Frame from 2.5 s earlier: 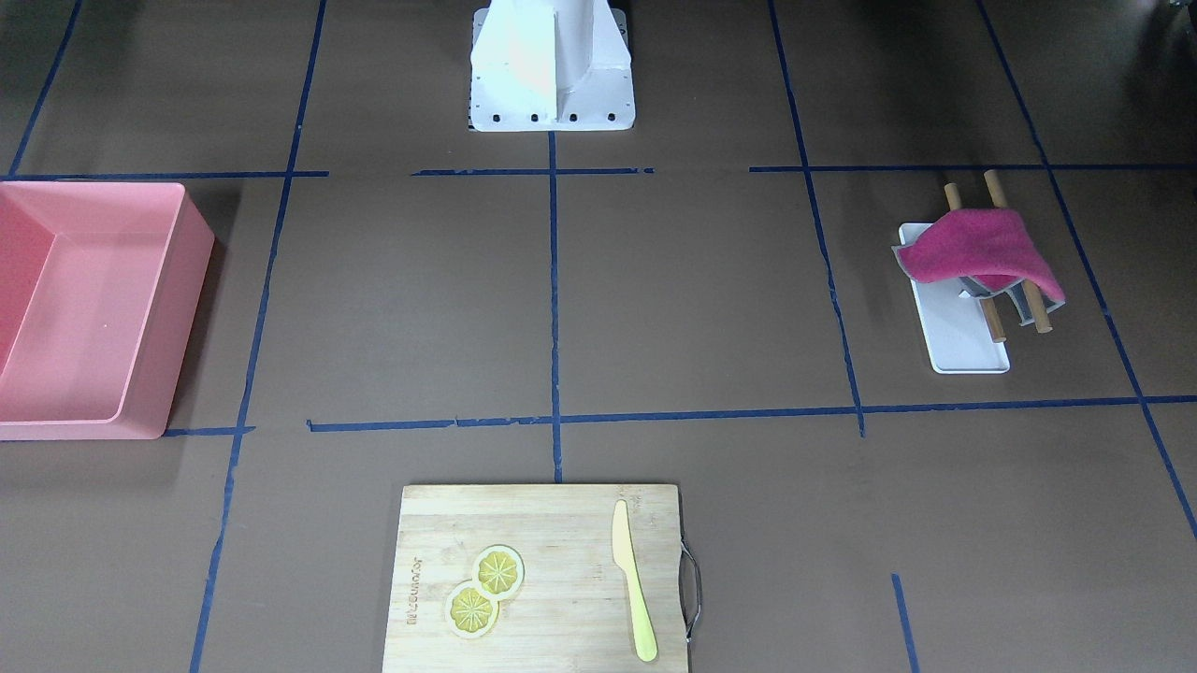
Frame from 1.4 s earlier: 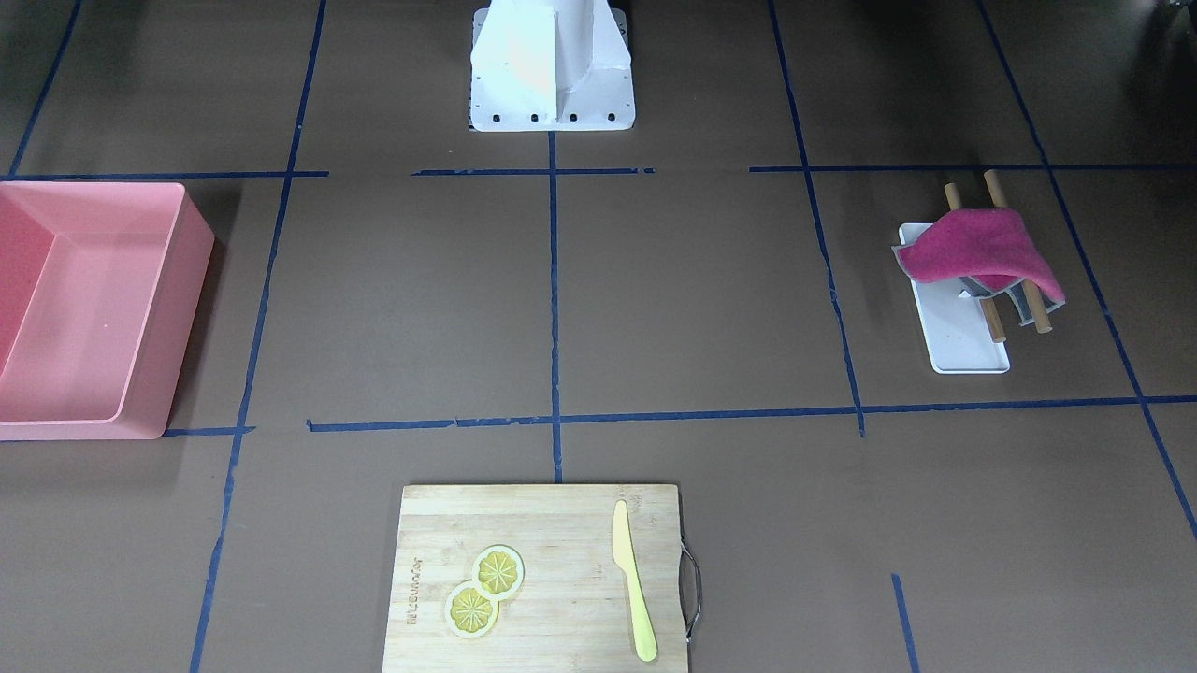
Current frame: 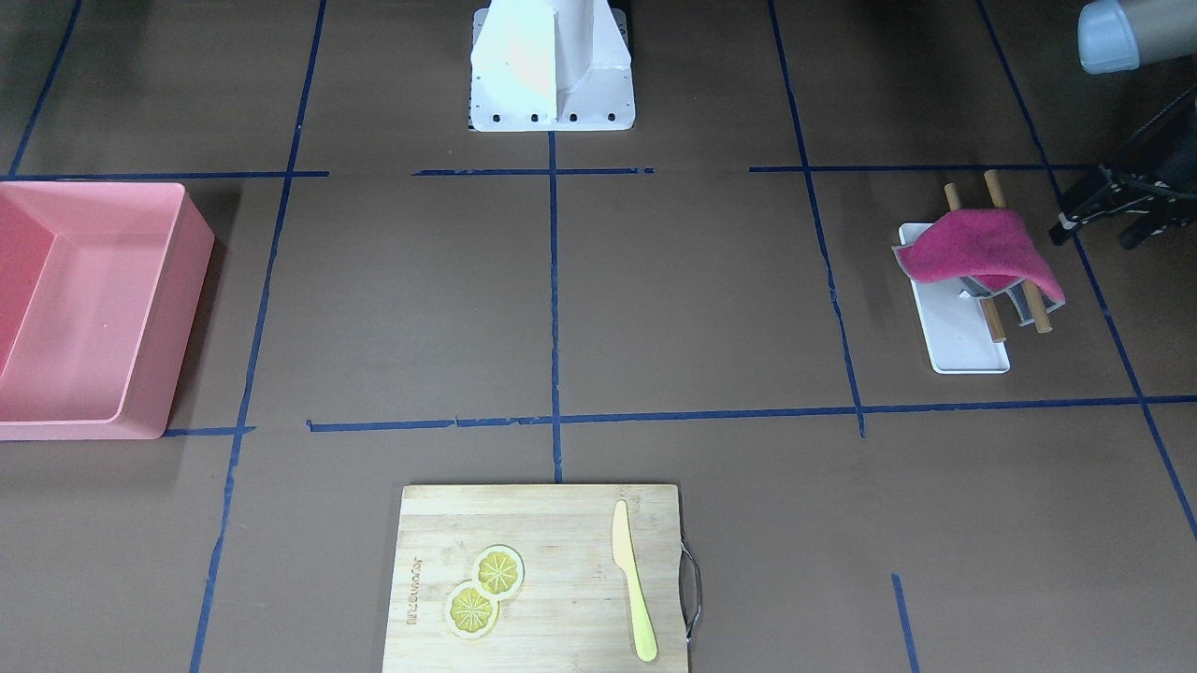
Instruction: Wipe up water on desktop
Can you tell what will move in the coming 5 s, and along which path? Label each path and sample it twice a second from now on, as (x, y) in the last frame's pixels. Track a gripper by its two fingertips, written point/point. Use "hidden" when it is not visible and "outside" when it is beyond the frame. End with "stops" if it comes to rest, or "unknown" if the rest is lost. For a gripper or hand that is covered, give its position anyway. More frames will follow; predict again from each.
pink cloth: (980, 256) (980, 256) (980, 256) (978, 256) (971, 257) (917, 265) (810, 271) (681, 275) (573, 278) (540, 276) (517, 269)
robot's left gripper: (1119, 245)/(1054, 241) (1074, 262)/(1011, 259) (1060, 267)/(1008, 265) (1030, 269)/(1023, 269) (1022, 262)/(1019, 262) (978, 259)/(974, 260) (817, 248)/(814, 250) (683, 239)/(682, 242) (608, 259)/(607, 262) (580, 259)/(580, 262) (547, 238)/(547, 242)
robot's right gripper: outside outside outside outside outside outside outside (120, 282)/(55, 343) (311, 269)/(268, 338) (451, 223)/(421, 283) (491, 204)/(464, 261)

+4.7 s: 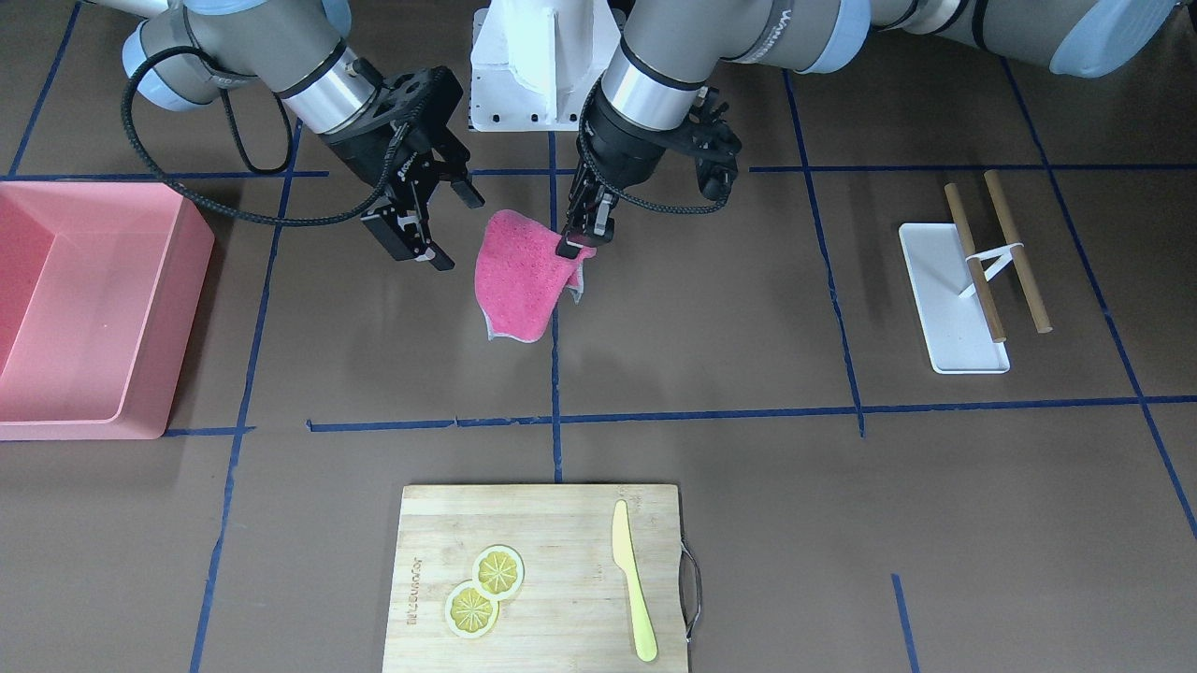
pink cloth: (526, 275) (509, 264) (493, 252) (483, 248) (479, 251) (473, 258) (425, 285) (388, 291) (362, 294) (342, 306) (380, 313)
robot's left gripper: (564, 250)/(564, 254) (535, 229)/(534, 233) (521, 219)/(521, 223) (521, 217)/(520, 225) (534, 199)/(522, 229) (647, 207)/(603, 238) (796, 209)/(729, 220) (978, 216)/(901, 209) (1187, 217)/(1108, 202) outside outside
robot's right gripper: (479, 210)/(451, 268) (494, 202)/(467, 260) (497, 203)/(471, 258) (497, 223)/(487, 243) (487, 234)/(485, 238) (463, 253)/(460, 256) (412, 275)/(409, 278) (386, 271)/(382, 272) (356, 272)/(351, 272) (342, 279)/(338, 279) (344, 306)/(340, 305)

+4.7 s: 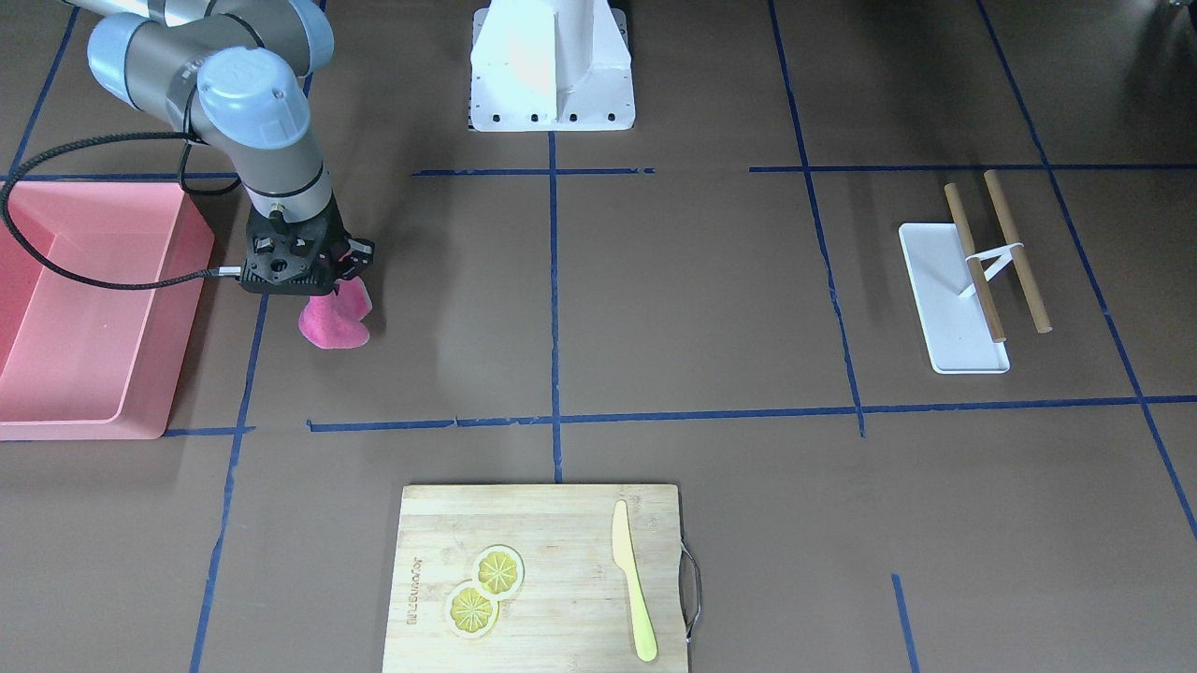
pink cloth: (335, 314) (417, 311) (495, 308) (478, 308) (449, 309) (402, 312) (384, 313) (512, 309) (472, 317) (285, 299) (115, 281)
robot's right gripper: (335, 291)/(331, 290) (383, 306)/(379, 306) (520, 285)/(516, 285) (530, 282)/(527, 282) (414, 293)/(411, 292) (297, 287)/(294, 287) (387, 298)/(384, 298) (516, 288)/(513, 287) (474, 293)/(470, 293) (308, 295)/(303, 295) (79, 265)/(73, 266)

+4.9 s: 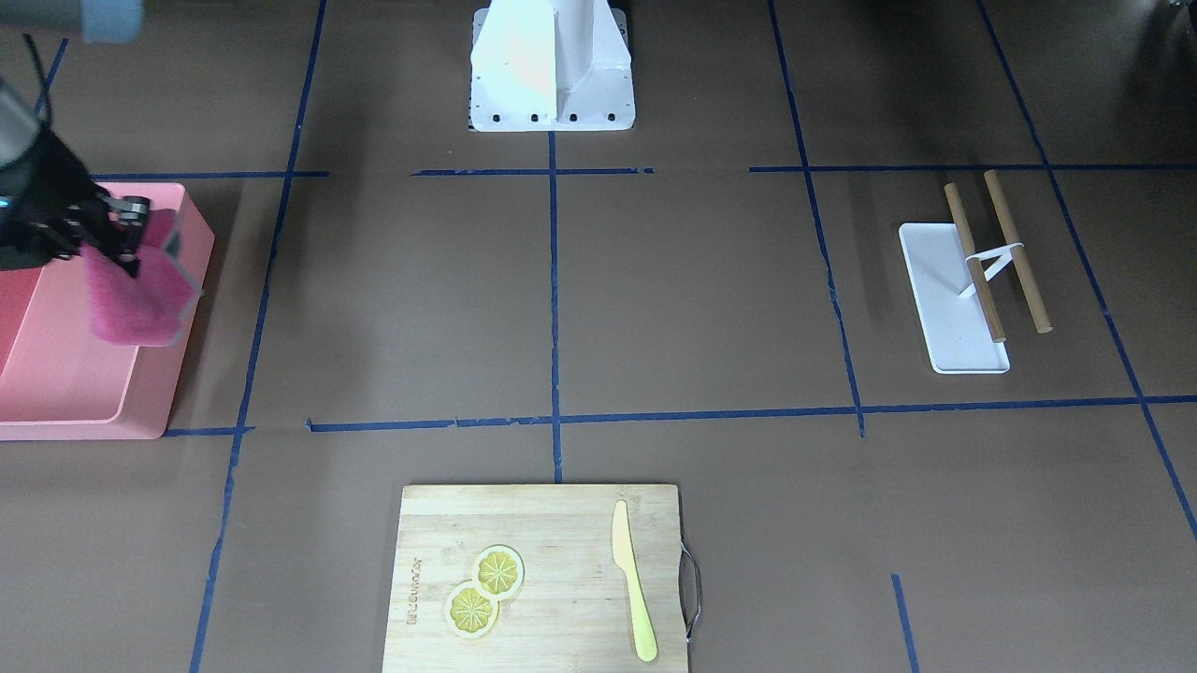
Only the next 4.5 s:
pink cloth: (140, 284) (43, 273) (32, 296) (76, 339) stops
robot's right gripper: (140, 273)/(135, 273) outside outside outside outside outside outside stops

